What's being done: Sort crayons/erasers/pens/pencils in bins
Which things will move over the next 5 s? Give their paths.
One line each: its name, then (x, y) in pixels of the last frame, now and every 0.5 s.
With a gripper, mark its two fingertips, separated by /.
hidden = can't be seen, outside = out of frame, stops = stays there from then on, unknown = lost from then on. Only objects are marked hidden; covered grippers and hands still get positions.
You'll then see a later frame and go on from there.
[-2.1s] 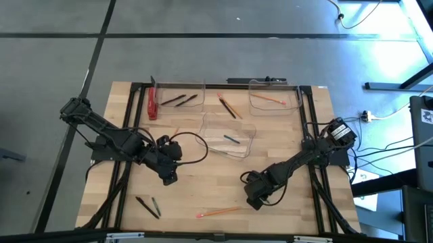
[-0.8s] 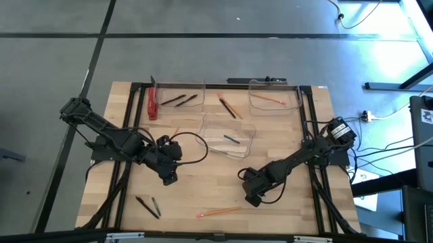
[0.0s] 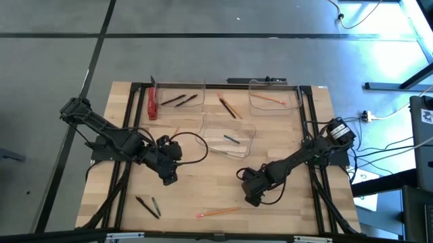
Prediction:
robot's left gripper: (181, 160)/(182, 164) (181, 160)/(182, 164) (181, 160)/(182, 164) (181, 160)/(182, 164) (181, 160)/(182, 164) (181, 160)/(182, 164) (183, 160)/(183, 164) (184, 159)/(185, 163) (185, 157)/(186, 161) (181, 157)/(182, 161) (158, 155)/(161, 157)
robot's right gripper: (254, 188)/(256, 185) (254, 187)/(255, 184) (253, 183)/(254, 182) (247, 185)/(247, 184) (232, 180)/(232, 179) (219, 146)/(219, 145) (225, 135)/(226, 134) (225, 138)/(226, 137) (225, 139)/(226, 137) (222, 136)/(223, 132) (214, 154)/(214, 149)

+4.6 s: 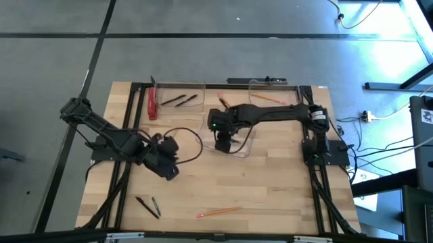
orange pencil with pink eraser: (169, 143) (169, 143) (169, 143) (169, 143) (169, 143) (169, 143) (171, 143) (179, 147) (183, 150) (185, 154) (186, 155)
robot's left gripper: (177, 155)/(178, 158) (157, 156)/(161, 157) (159, 160)/(162, 161) (159, 158)/(162, 159) (159, 156)/(162, 158) (160, 158)/(163, 159) (162, 159)/(162, 159) (169, 162)/(169, 162) (167, 161)/(167, 161) (172, 166)/(173, 166) (173, 166)/(173, 166)
robot's right gripper: (220, 137)/(221, 133) (214, 158)/(213, 152) (213, 159)/(213, 154) (213, 159)/(213, 154) (213, 159)/(213, 154) (213, 159)/(213, 154) (213, 159)/(213, 154) (213, 152)/(212, 147) (212, 150)/(211, 144) (204, 151)/(203, 146) (200, 149)/(198, 144)

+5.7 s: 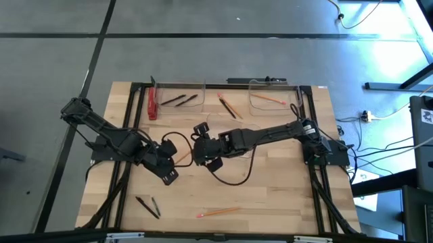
orange pencil with pink eraser: (187, 155) (187, 155) (187, 155) (188, 155) (191, 153) (202, 140) (226, 114) (250, 99) (271, 92) (268, 97) (267, 99)
robot's left gripper: (173, 166)/(174, 167) (173, 166)/(174, 167) (173, 166)/(173, 167) (172, 164)/(175, 168) (174, 155)/(177, 159) (170, 150)/(172, 154) (171, 148)/(173, 152) (176, 140)/(178, 145) (179, 135)/(182, 140) stops
robot's right gripper: (197, 147)/(196, 142) (197, 146)/(195, 142) (198, 148)/(197, 146) (197, 147)/(196, 146) (207, 147)/(207, 146) (217, 140)/(217, 139) (245, 114)/(245, 113) (271, 102)/(272, 100) (282, 98)/(283, 96) (277, 101)/(278, 99) (276, 101)/(277, 99)

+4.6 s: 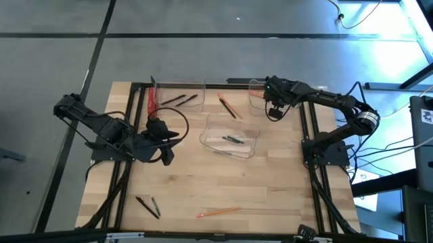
orange pencil with pink eraser: (268, 98) (267, 100) hidden hidden (267, 107) stops
robot's left gripper: (179, 135)/(182, 139) (179, 135)/(182, 139) (177, 139)/(180, 143) (159, 164)/(162, 167) (143, 187)/(148, 190) (143, 201)/(144, 206) (145, 200)/(144, 205) (139, 199)/(138, 205) stops
robot's right gripper: (277, 100)/(277, 99) (276, 101)/(277, 99) (275, 97)/(276, 95) (253, 114)/(254, 111) (242, 142)/(241, 138) (240, 146)/(239, 143) stops

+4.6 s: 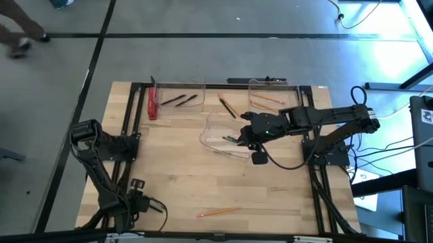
black pen: (149, 206) (151, 203) (154, 202) (157, 201) (160, 201) (172, 190) (189, 164) (181, 163) (166, 168) stops
green crayon: (157, 202) (156, 204) (156, 202) (158, 197) (160, 191) stops
robot's left gripper: (140, 198)/(139, 203) (140, 199)/(139, 204) (139, 201)/(139, 202) (139, 204)/(139, 205) (147, 204)/(147, 205) (161, 195)/(161, 195) (180, 166)/(180, 167) (186, 136)/(186, 136) (185, 136)/(185, 136) (167, 152)/(167, 152) (164, 154)/(166, 155)
robot's right gripper: (238, 146)/(237, 142) (238, 146)/(237, 142) (238, 146)/(237, 142) (238, 146)/(237, 142) (238, 146)/(237, 142) (241, 146)/(240, 143) (247, 147)/(246, 143) (247, 147)/(246, 143) (246, 147)/(245, 143) stops

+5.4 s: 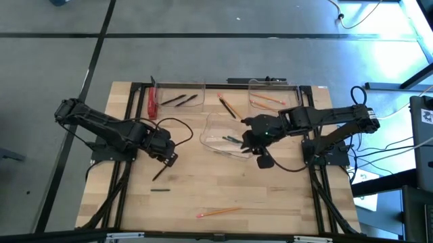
robot's left gripper: (164, 156)/(166, 157) (165, 156)/(166, 157) (166, 156)/(167, 157) (165, 160)/(167, 161) (163, 160)/(170, 164) (166, 159)/(172, 164) (166, 161)/(173, 167) (168, 162)/(171, 165) (170, 161)/(171, 161) (171, 161)/(171, 161) (176, 156)/(176, 157)

